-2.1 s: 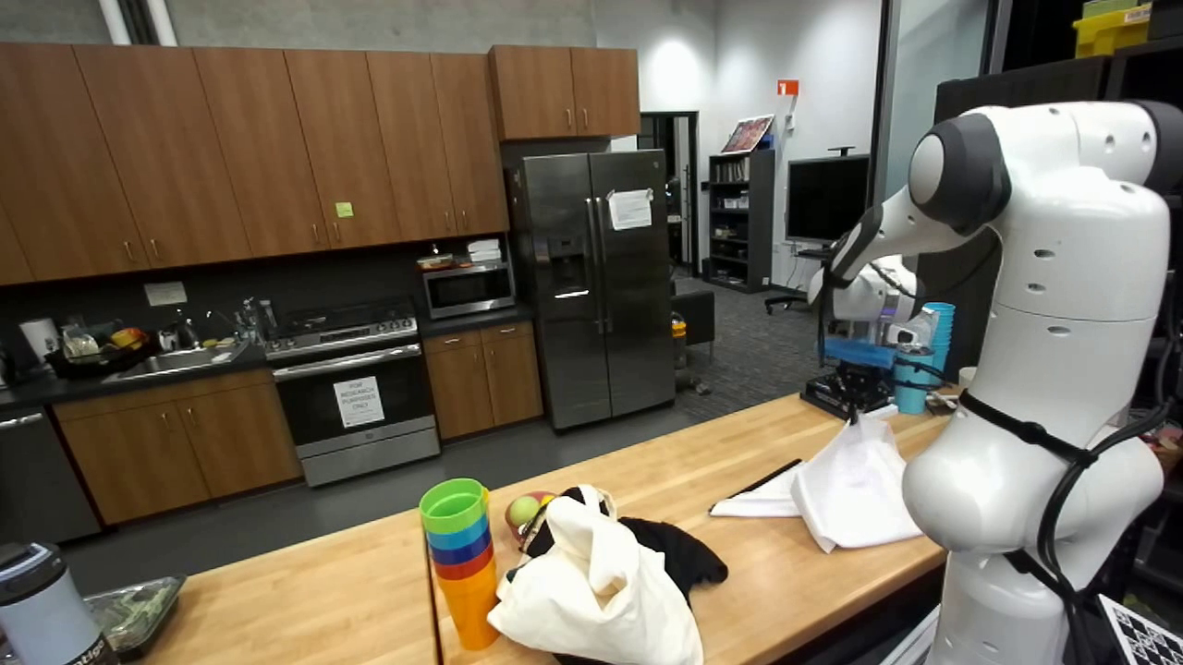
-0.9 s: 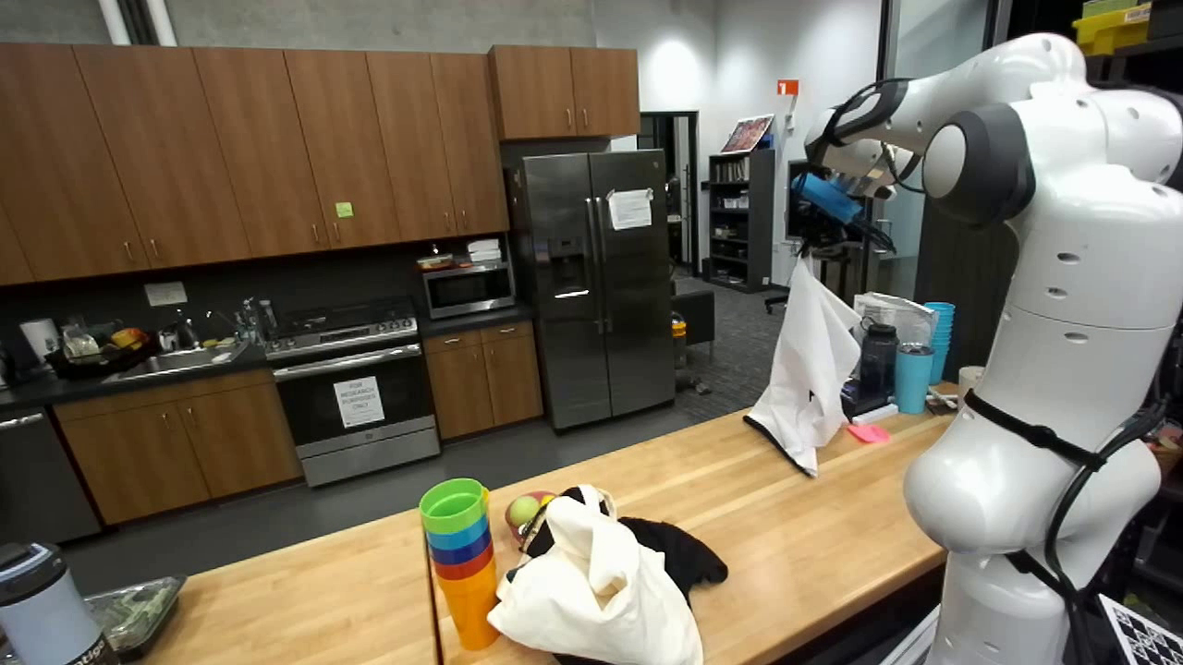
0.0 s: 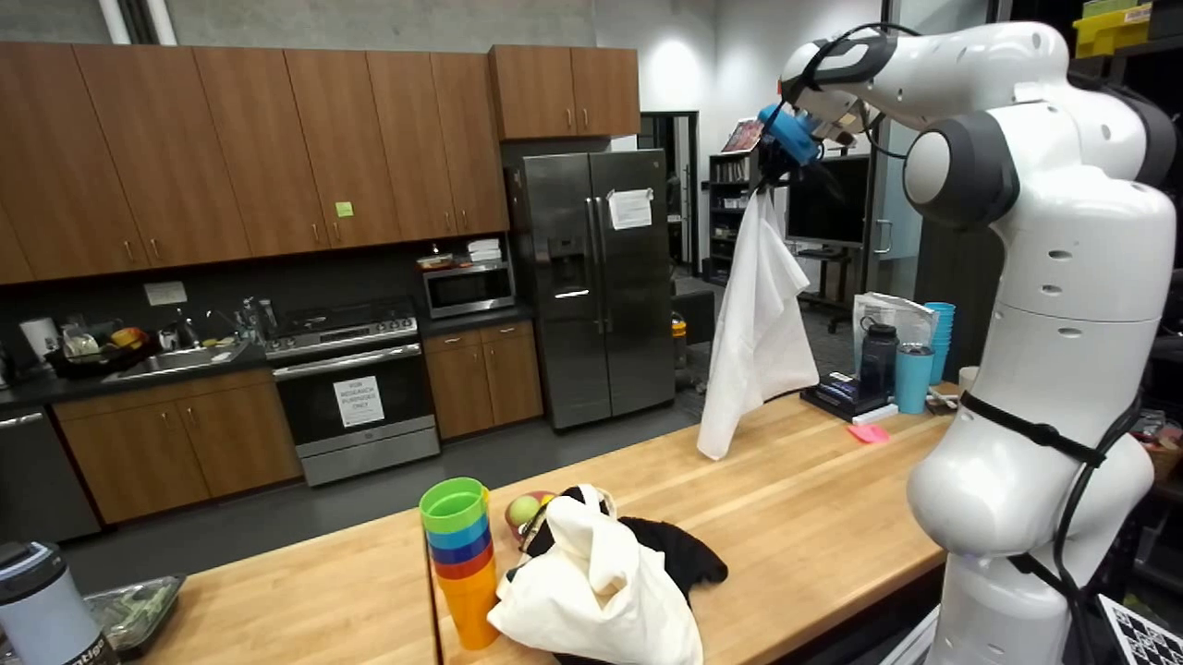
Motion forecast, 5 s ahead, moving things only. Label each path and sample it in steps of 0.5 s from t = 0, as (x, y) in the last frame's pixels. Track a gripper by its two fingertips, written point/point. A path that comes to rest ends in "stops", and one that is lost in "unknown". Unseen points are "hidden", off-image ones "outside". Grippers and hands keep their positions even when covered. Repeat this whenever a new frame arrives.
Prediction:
white cloth with black trim: (756, 332) (749, 339) (754, 376) (760, 415) (765, 454) (768, 500) (789, 500) (809, 486) (824, 478) stops
gripper: (758, 194)/(758, 194) (741, 198)/(741, 198) (748, 224)/(748, 224) (760, 245)/(759, 245) (752, 326)/(752, 326) (793, 410)/(793, 410) (849, 413)/(848, 413) (878, 370)/(878, 370) (882, 366)/(880, 365) (886, 374)/(877, 368) (882, 396)/(856, 382)

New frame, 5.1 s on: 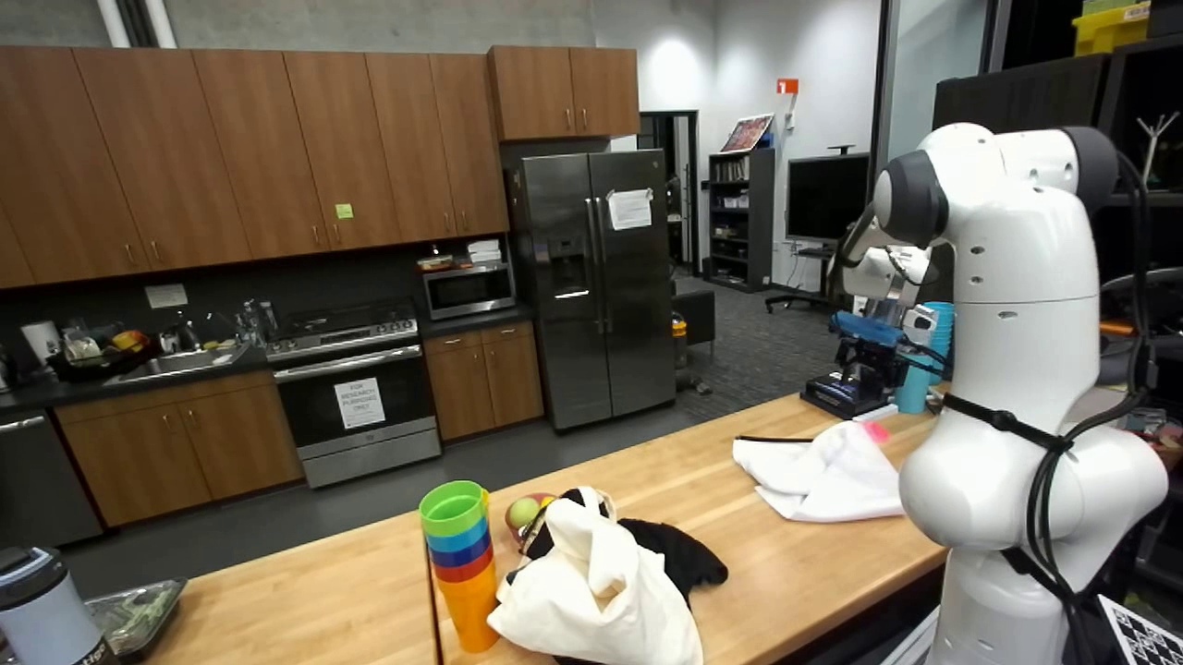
white cloth with black trim: (830, 475) (830, 475) (830, 475) (830, 475) (830, 475) (829, 477) (828, 478) (827, 478) (815, 462) (798, 424) (793, 384)
gripper: (878, 401)/(845, 386) (873, 416)/(828, 405) (868, 453)/(819, 446) (874, 487)/(825, 478) (868, 493)/(820, 482) (844, 505)/(799, 493) (830, 514)/(803, 508) (815, 504)/(815, 504) (811, 432)/(811, 432) (794, 320)/(793, 319) (788, 225)/(788, 224)

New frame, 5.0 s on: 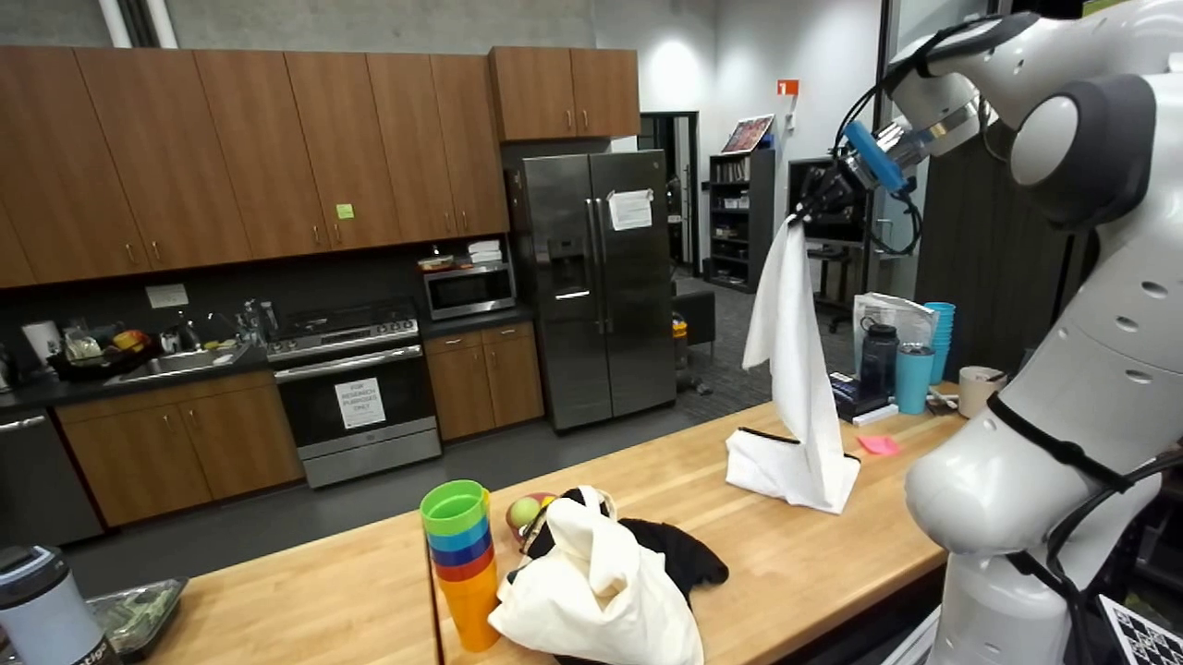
white cloth with black trim: (793, 384) (788, 346) (780, 323) (809, 304) (830, 286) (848, 274) (841, 275) (836, 288) (832, 300) (815, 310) (806, 325)
gripper: (788, 225)/(788, 224) (788, 152)/(788, 152) (790, 118)/(790, 118) (826, 87)/(826, 86) (854, 58)/(854, 57) (859, 50)/(859, 49) (843, 60)/(843, 59) (836, 77)/(836, 77) (836, 108)/(836, 108) (803, 135)/(802, 135) (791, 168)/(790, 167)

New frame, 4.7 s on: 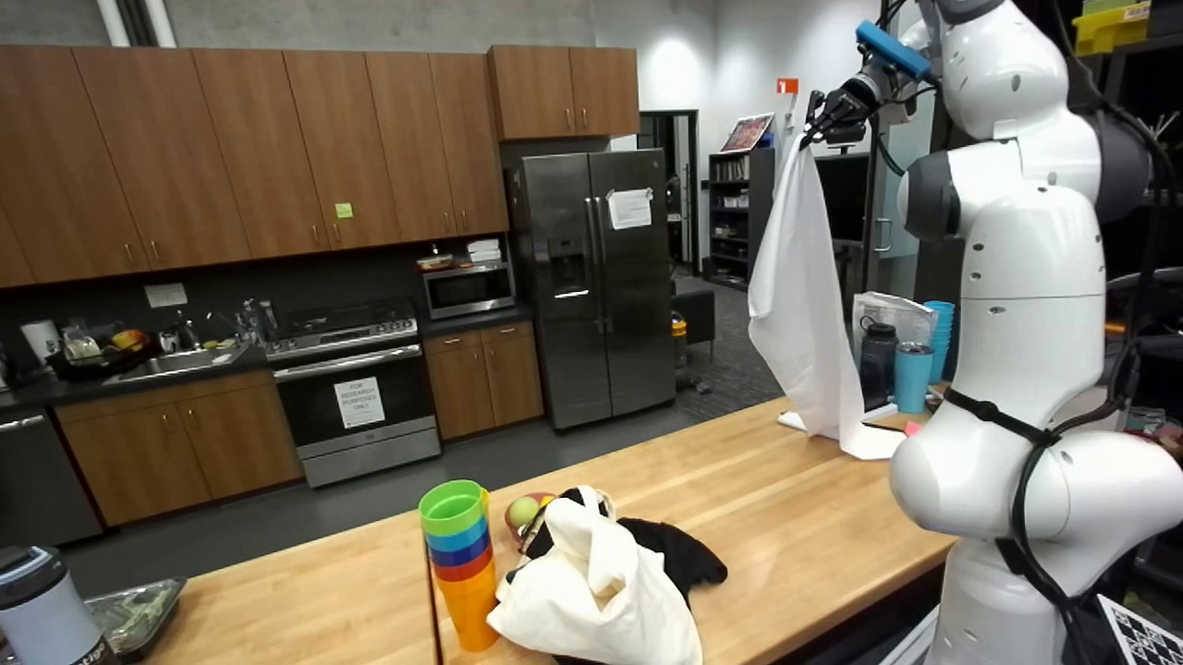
white cloth with black trim: (806, 312) (805, 333) (791, 366) (777, 472) (773, 508) stops
gripper: (797, 145)/(797, 145) (787, 178)/(786, 177) (775, 215)/(772, 213) (780, 225)/(766, 216) (829, 241)/(799, 226) (875, 269)/(826, 250) (868, 303)/(820, 284) (938, 335)/(892, 330) (942, 337)/(900, 332) (985, 371)/(957, 384) (959, 420)/(939, 444)

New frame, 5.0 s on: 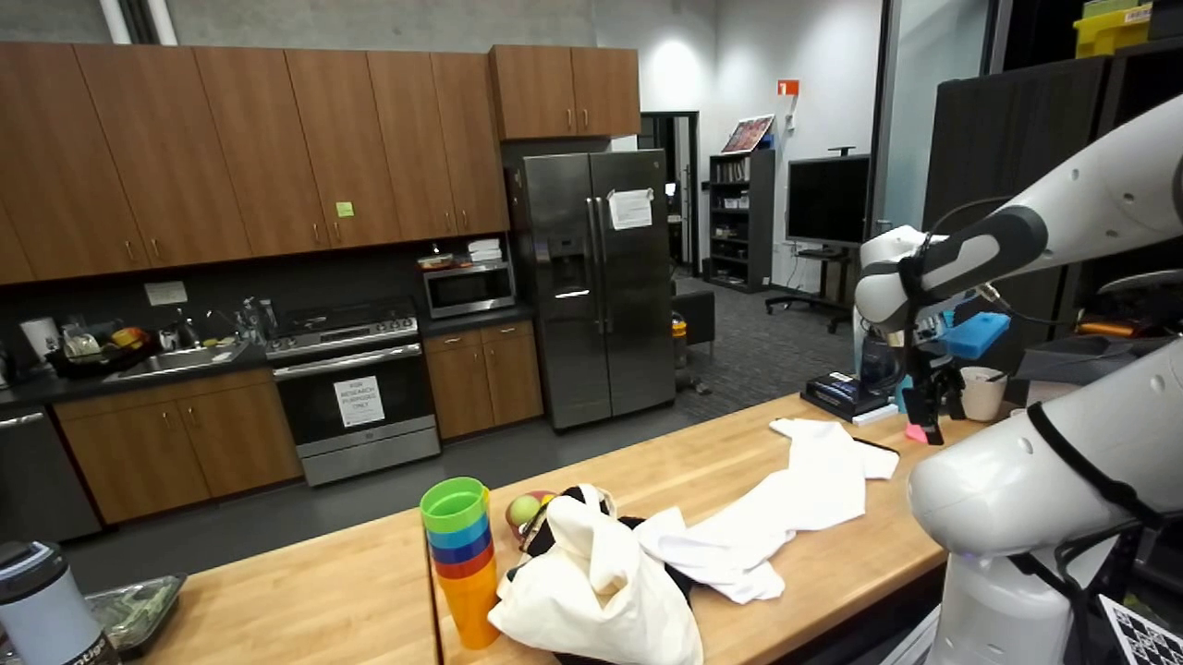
gripper: (959, 420)/(939, 444) (909, 450)/(887, 465) (911, 451)/(888, 466) (863, 437)/(860, 458) (829, 446)/(844, 467) (827, 454)/(854, 473) (847, 414)/(893, 429) (848, 413)/(892, 433) (777, 438)/(820, 458) (719, 470)/(759, 492) (710, 489)/(750, 510)

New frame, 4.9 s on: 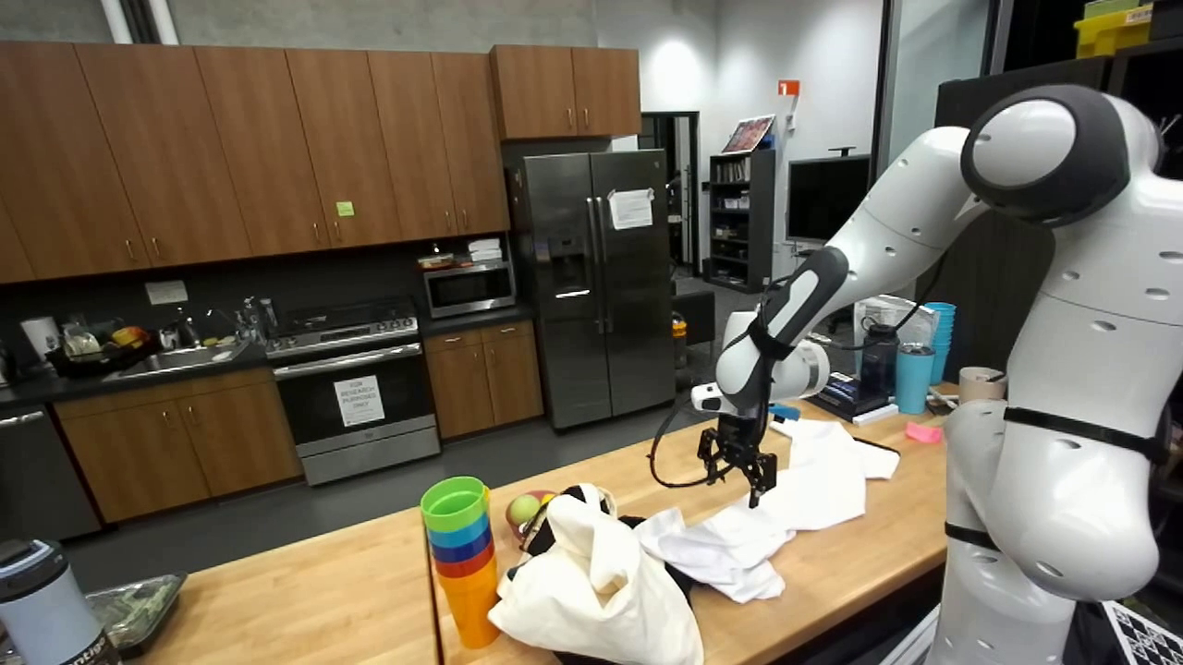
gripper: (712, 486)/(751, 507) (691, 498)/(728, 522) (691, 517)/(726, 544) (704, 538)/(724, 555) (710, 539)/(711, 540) (695, 514)/(700, 519) (691, 513)/(711, 532) (688, 520)/(720, 548) (695, 535)/(712, 549) stops

